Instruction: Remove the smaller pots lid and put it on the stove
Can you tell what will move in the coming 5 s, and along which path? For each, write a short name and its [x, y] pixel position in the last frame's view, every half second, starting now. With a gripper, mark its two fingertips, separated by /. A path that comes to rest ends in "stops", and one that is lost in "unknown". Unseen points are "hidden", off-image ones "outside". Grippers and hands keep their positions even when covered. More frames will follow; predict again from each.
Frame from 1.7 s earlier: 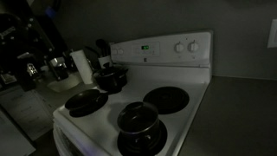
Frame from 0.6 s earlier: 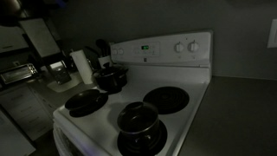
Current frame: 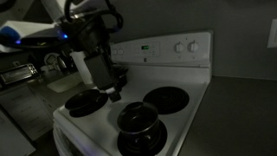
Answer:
gripper: [117, 99]/[115, 84] [130, 106]/[136, 87] [138, 115]/[144, 96] [142, 115]/[144, 95] [136, 108]/[136, 92] [132, 111]/[132, 96] [132, 116]/[134, 100] [132, 120]/[134, 104] [133, 120]/[135, 106] [135, 119]/[136, 109] [135, 117]/[136, 110]

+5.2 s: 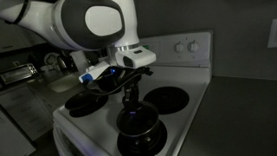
small glass pot lid: [137, 118] [139, 117] [139, 114] [140, 111] [140, 108] [143, 101] [143, 93] [137, 87] [124, 84] [113, 84] [106, 90]
gripper: [135, 117]/[136, 110] [137, 116]/[137, 109] [138, 113]/[138, 106] [138, 110]/[138, 103] [139, 107]/[139, 100] [142, 101]/[141, 94] [143, 91]/[142, 86] [139, 84]/[137, 80] [124, 81]/[122, 78] [113, 82]/[111, 79] [107, 87]/[105, 84]

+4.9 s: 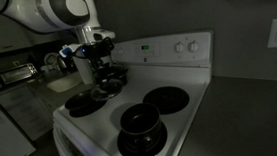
small glass pot lid: [106, 89] [104, 98] [104, 104] [105, 105] [109, 109] [114, 110] [113, 111] [110, 111] [108, 111] [106, 113] [105, 114]
gripper: [107, 86]/[106, 83] [104, 95]/[104, 92] [104, 102]/[103, 98] [104, 103]/[103, 99] [108, 107]/[107, 103] [114, 111]/[113, 106] [113, 110]/[112, 106] [108, 110]/[106, 107] [106, 110]/[105, 106] [104, 110]/[106, 107] [103, 113]/[106, 108]

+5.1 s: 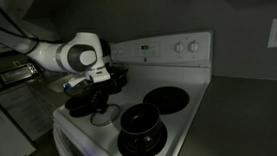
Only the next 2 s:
gripper: [102, 113]/[106, 108] [100, 117]/[106, 108] [100, 118]/[107, 108] [105, 110]/[110, 101] [104, 101]/[107, 94]

